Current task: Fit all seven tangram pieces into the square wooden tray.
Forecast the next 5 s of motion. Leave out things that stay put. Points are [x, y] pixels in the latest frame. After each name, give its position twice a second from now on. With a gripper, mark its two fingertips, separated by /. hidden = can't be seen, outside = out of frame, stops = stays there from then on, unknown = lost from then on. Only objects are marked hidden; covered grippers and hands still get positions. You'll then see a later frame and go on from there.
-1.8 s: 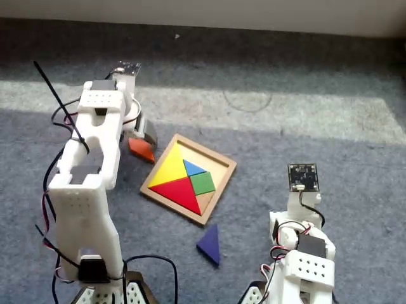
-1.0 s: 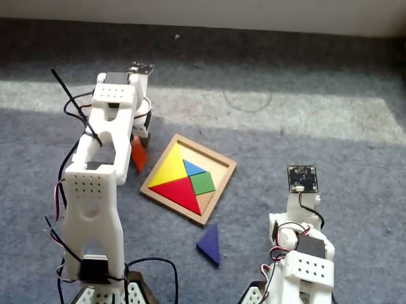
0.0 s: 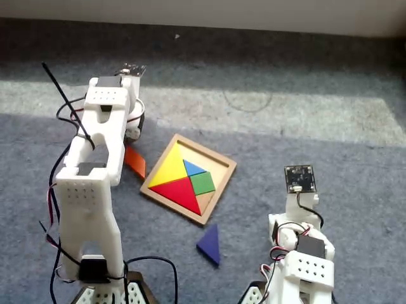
orange parallelogram tangram piece: [135, 161] [135, 161] [135, 161] [135, 161] [137, 158] [141, 150] [145, 142] [157, 145] [175, 155] [193, 165] [193, 164]
left gripper: [123, 139]/[131, 142] [114, 136]/[126, 137] [117, 147]/[135, 150] [120, 158]/[143, 164] [124, 161]/[149, 169] [129, 152]/[150, 160] [135, 142]/[152, 151] [149, 143]/[160, 154] [169, 150]/[171, 164] [189, 157]/[183, 174] [185, 154]/[183, 168]

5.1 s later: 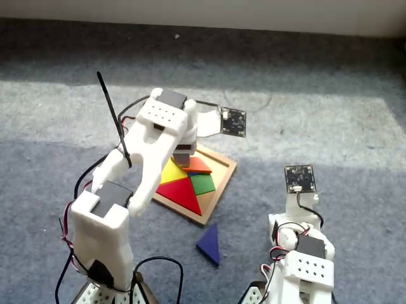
orange parallelogram tangram piece: [193, 164] [193, 161] [194, 157] [194, 156] stops
left gripper: [184, 154]/[183, 167] [186, 146]/[186, 157] [188, 138]/[190, 148] [188, 146]/[191, 155] [178, 151]/[183, 159] [158, 153]/[169, 161] [143, 170]/[165, 177] [130, 182]/[154, 188] [119, 187]/[130, 189] [107, 186]/[119, 186] [107, 186]/[119, 186]
right gripper: [282, 234]/[291, 234] [282, 234]/[291, 234] [282, 234]/[291, 234] [282, 234]/[291, 234] [282, 234]/[291, 234] [282, 234]/[291, 234] [282, 234]/[291, 234] [282, 233]/[292, 233] [284, 231]/[294, 232] [242, 219]/[256, 216] [200, 237]/[218, 229]

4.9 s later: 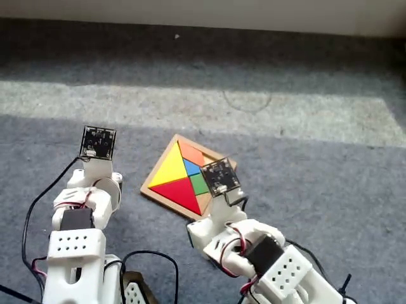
purple triangle tangram piece: hidden hidden hidden [221, 240] [222, 216] hidden hidden [218, 170] hidden hidden hidden
right gripper: [199, 233]/[217, 225] [203, 255]/[224, 244] [204, 251]/[222, 242] [210, 246]/[226, 238] [214, 221]/[230, 212] [211, 190]/[227, 180] [209, 181]/[224, 171] [211, 176]/[225, 167] [211, 175]/[225, 166] stops

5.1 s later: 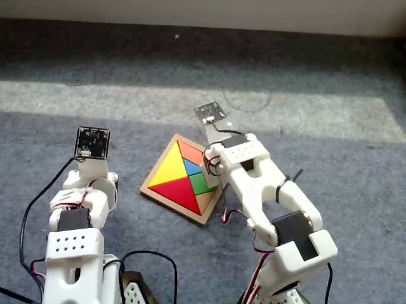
right gripper: [214, 174]/[228, 167] [214, 174]/[230, 167] [216, 170]/[228, 164] [218, 174]/[227, 169] [214, 172]/[222, 168] [214, 165]/[223, 161] [209, 175]/[217, 170] [218, 172]/[226, 168] [212, 175]/[220, 171] [206, 178]/[214, 173] [205, 179]/[213, 174]

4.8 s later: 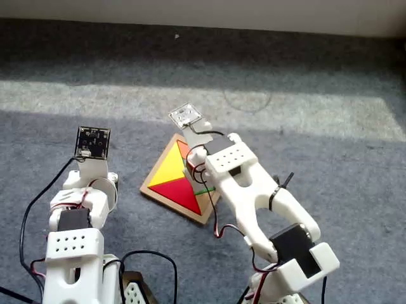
left gripper: [102, 186]/[114, 186] [100, 180]/[112, 181] [99, 174]/[110, 175] [99, 166]/[109, 167] [101, 166]/[111, 168] [104, 167]/[114, 168] [108, 183]/[118, 185] [111, 204]/[122, 205] [114, 220]/[125, 222] stops
right gripper: [202, 180]/[211, 175] [209, 178]/[218, 173] [216, 175]/[224, 170] [218, 163]/[227, 159] [243, 151]/[251, 149] [247, 157]/[255, 155] [247, 177]/[256, 175] [249, 199]/[258, 197] [250, 217]/[259, 215] stops

